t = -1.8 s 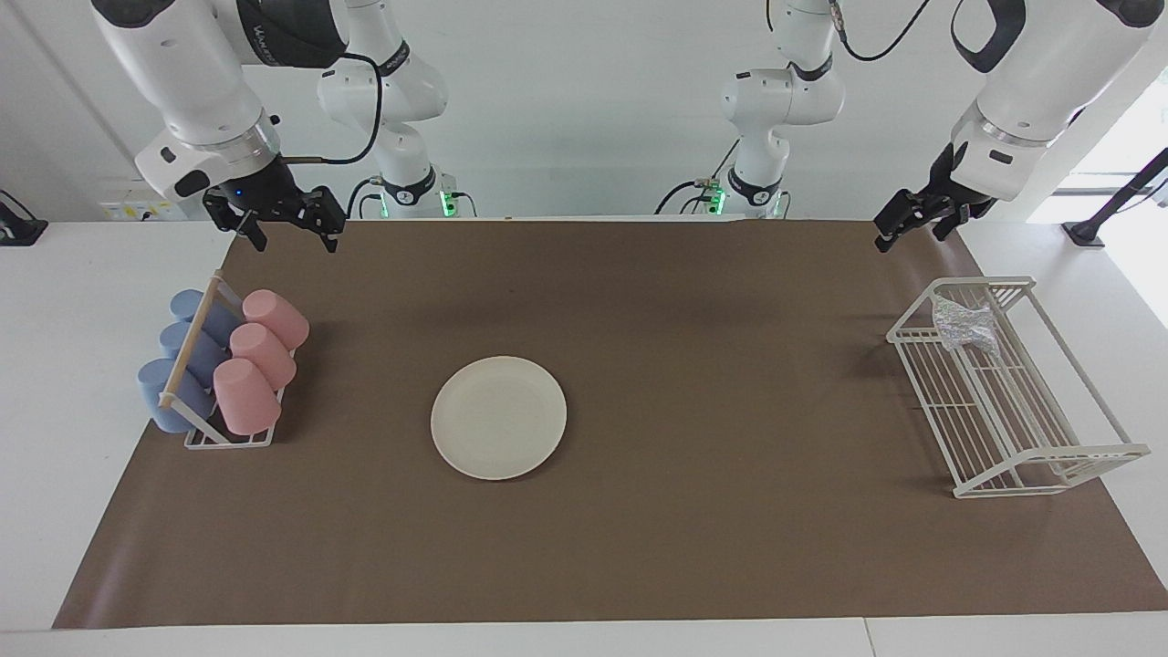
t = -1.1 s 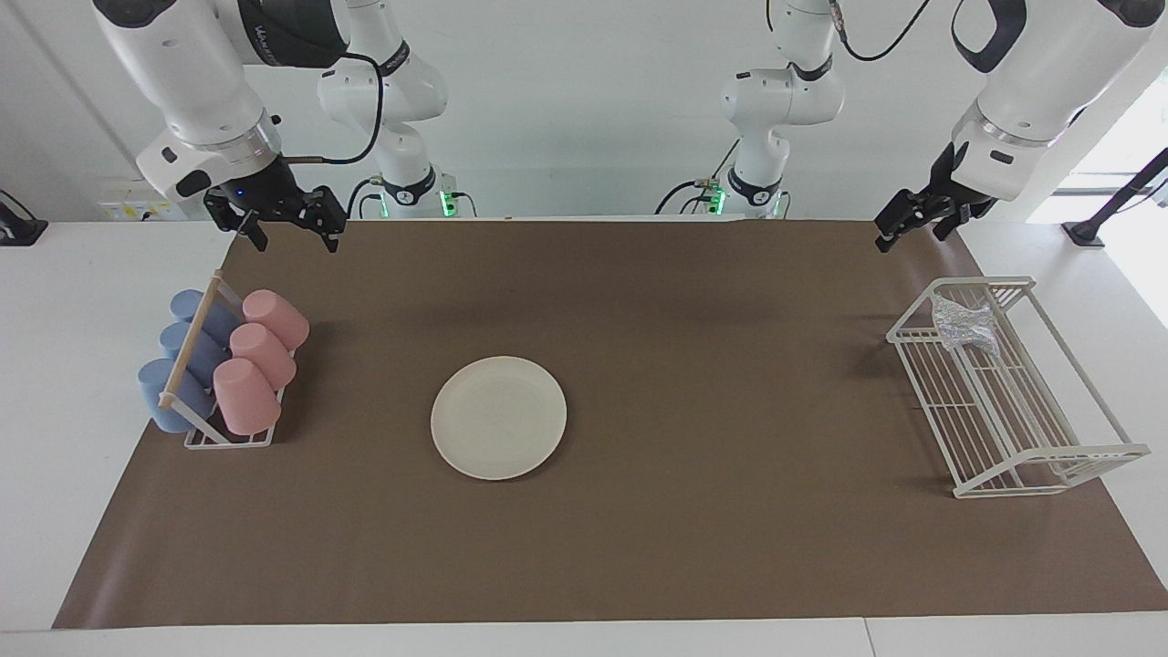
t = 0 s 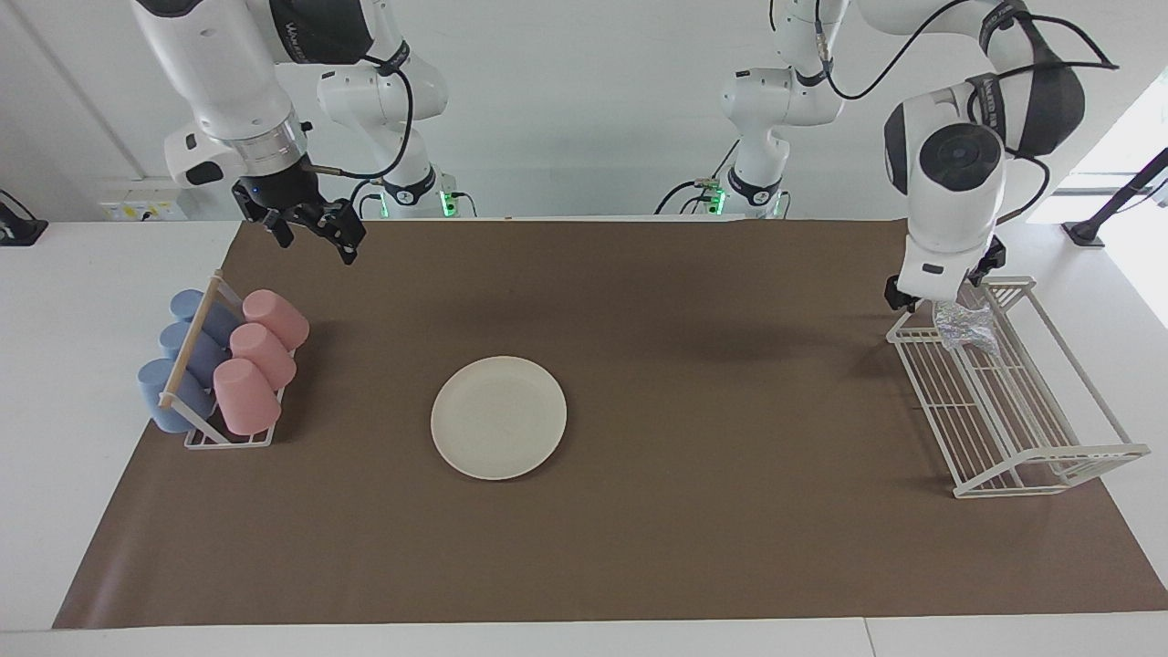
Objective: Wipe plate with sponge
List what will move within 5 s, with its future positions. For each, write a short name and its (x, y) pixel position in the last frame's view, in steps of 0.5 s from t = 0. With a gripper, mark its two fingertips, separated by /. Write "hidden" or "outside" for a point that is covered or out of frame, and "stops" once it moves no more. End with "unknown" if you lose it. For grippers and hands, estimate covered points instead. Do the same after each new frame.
silver mesh sponge: (964, 323) (964, 323) (969, 328) (978, 334) hidden (881, 277) (805, 253) (734, 231) (692, 221) (667, 210) (658, 206)
robot's left gripper: (914, 306)/(973, 281) (919, 343)/(978, 319) (939, 340)/(968, 329) (956, 334)/(959, 333) (961, 305)/(963, 304) (901, 274)/(902, 273) (832, 250)/(832, 250) (760, 221)/(760, 221) (717, 216)/(717, 217) (685, 202)/(684, 203) (681, 202)/(681, 203)
robot's right gripper: (290, 244)/(349, 260) (349, 237)/(384, 273) (378, 225)/(392, 270) (422, 211)/(428, 257) (470, 198)/(479, 247) (491, 195)/(505, 242) (490, 193)/(505, 240) (536, 191)/(548, 235) (571, 184)/(581, 225) (613, 179)/(625, 216) (636, 177)/(647, 212)

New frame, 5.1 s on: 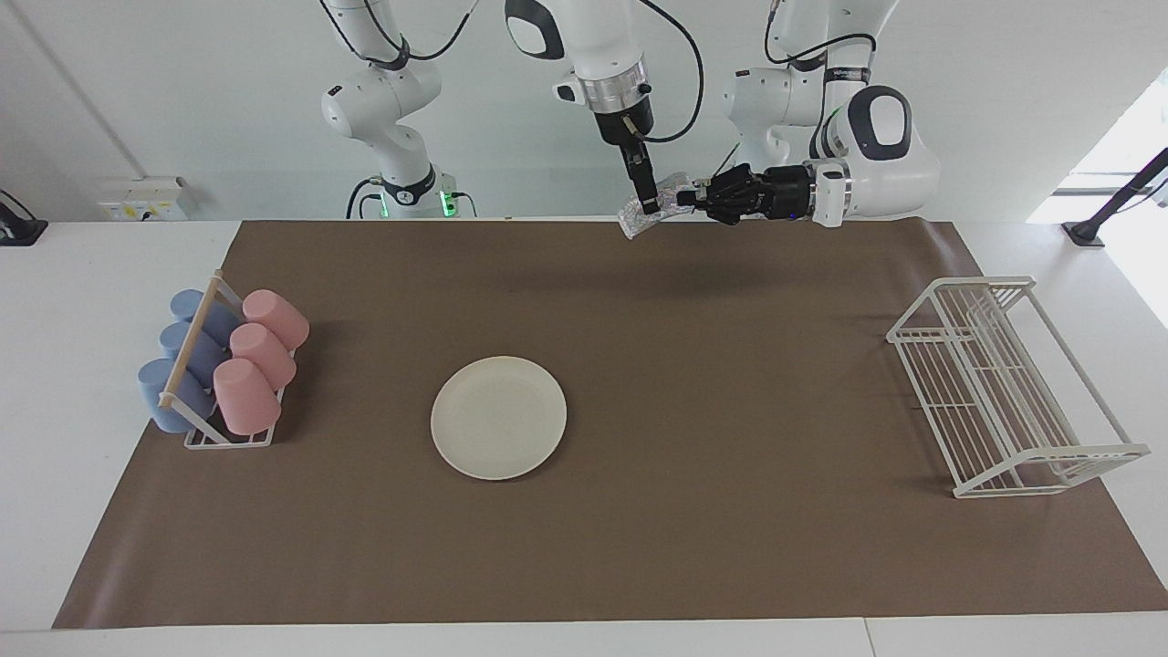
silver mesh sponge: (657, 206) (659, 205) (660, 203) (648, 212) (596, 268) (549, 360) (513, 392) (481, 404) (526, 392) (478, 411) (537, 389)
robot's left gripper: (681, 200)/(681, 202) (681, 199)/(681, 200) (680, 197)/(680, 198) (685, 184)/(682, 202) (694, 180)/(690, 212) (705, 208)/(711, 235) (728, 246)/(744, 266) (750, 275)/(781, 287) (783, 294)/(824, 294) stops
robot's right gripper: (641, 179)/(652, 213) (646, 188)/(657, 216) (652, 205)/(653, 208) (652, 206)/(653, 208) (576, 276)/(578, 278) (539, 368)/(541, 370) (503, 398)/(505, 400) (477, 409)/(479, 411) (519, 399)/(520, 401) (471, 418)/(473, 420) (531, 396)/(533, 398)

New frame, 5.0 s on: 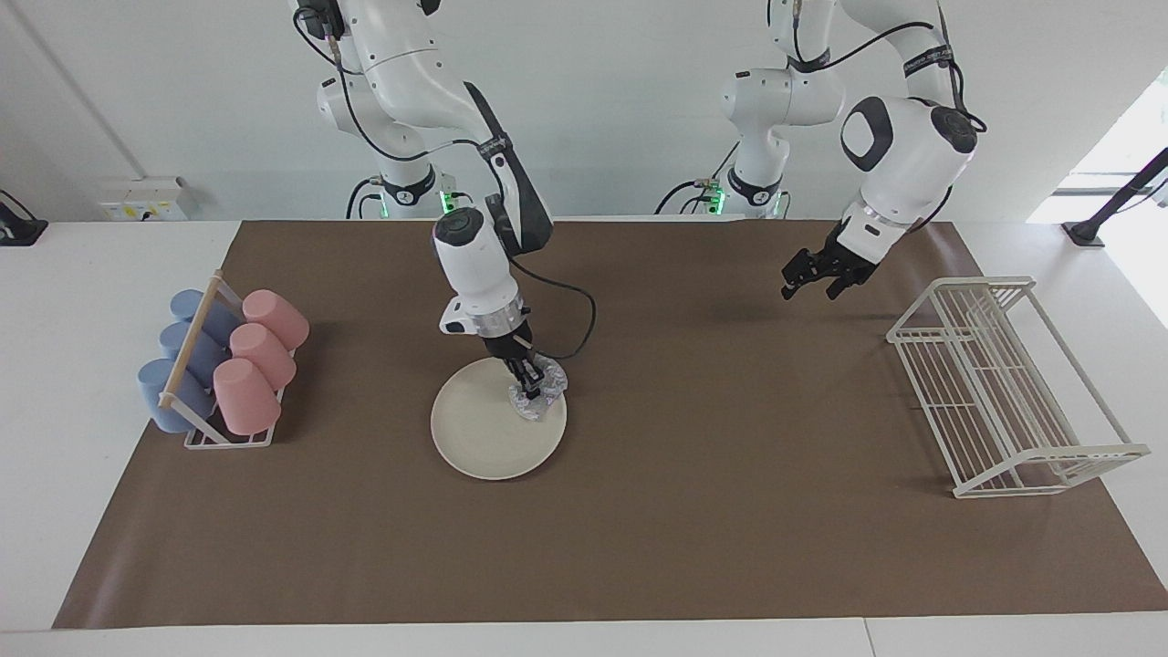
silver mesh sponge: (537, 389) (524, 359) (508, 297) (522, 223) (581, 206) (578, 213) (579, 217) (580, 217) (616, 239) (708, 256) (762, 265)
robot's left gripper: (788, 297)/(829, 296) (788, 297)/(829, 297) (758, 292)/(785, 294) (714, 250)/(724, 265) (659, 203)/(669, 231) (599, 179)/(616, 214) (587, 187)/(597, 205) (583, 193)/(584, 195) (607, 211)/(608, 213) (717, 233)/(718, 234) (759, 248)/(761, 249)
robot's right gripper: (531, 396)/(533, 398) (529, 388)/(530, 390) (496, 291)/(498, 293) (522, 229)/(523, 232) (571, 213)/(572, 215) (568, 214)/(569, 217) (568, 214)/(569, 216) (563, 211)/(569, 222) (461, 211)/(502, 237) (342, 237)/(403, 242) (309, 263)/(374, 259)

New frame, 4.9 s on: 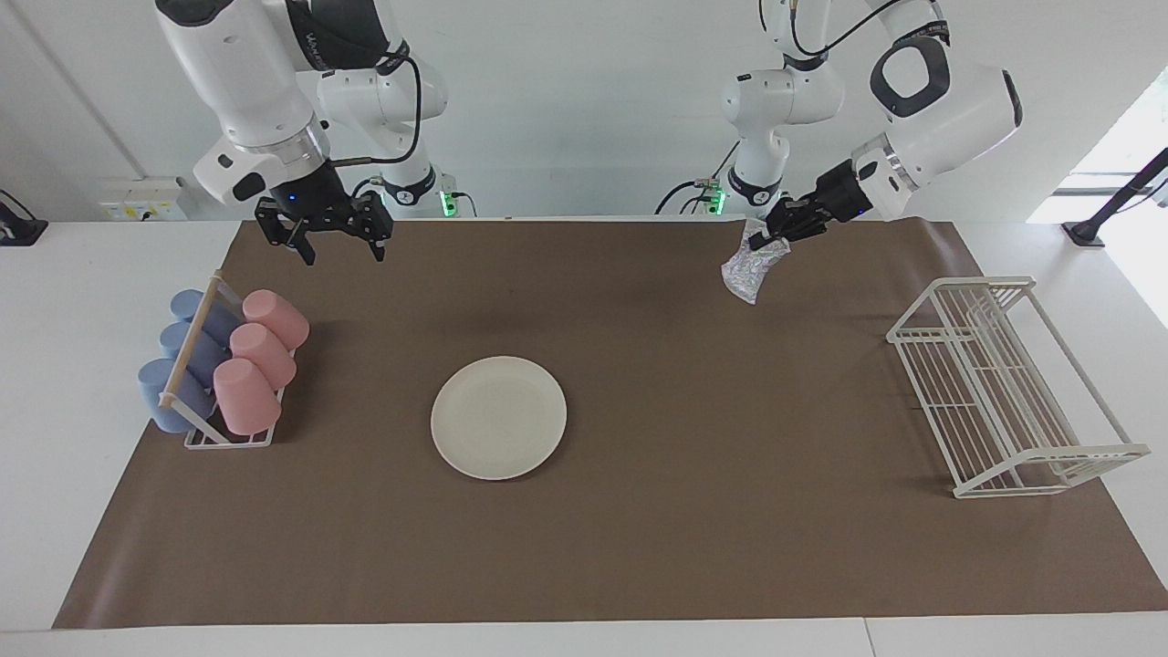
silver mesh sponge: (754, 263) (815, 276) (934, 280) (1018, 287) (1021, 339) (1014, 359) (998, 361) stops
robot's left gripper: (754, 246)/(756, 246) (812, 261)/(815, 261) (923, 255)/(927, 254) (1026, 267)/(1031, 266) (1014, 328)/(1018, 327) (1000, 335)/(1004, 334) (981, 341)/(991, 338) (942, 350)/(1005, 332) (937, 350)/(1000, 327) (942, 303)/(1001, 277) (912, 246)/(965, 226)
robot's right gripper: (314, 261)/(378, 258) (277, 255)/(343, 252) (275, 256)/(340, 253) (264, 254)/(328, 253) stops

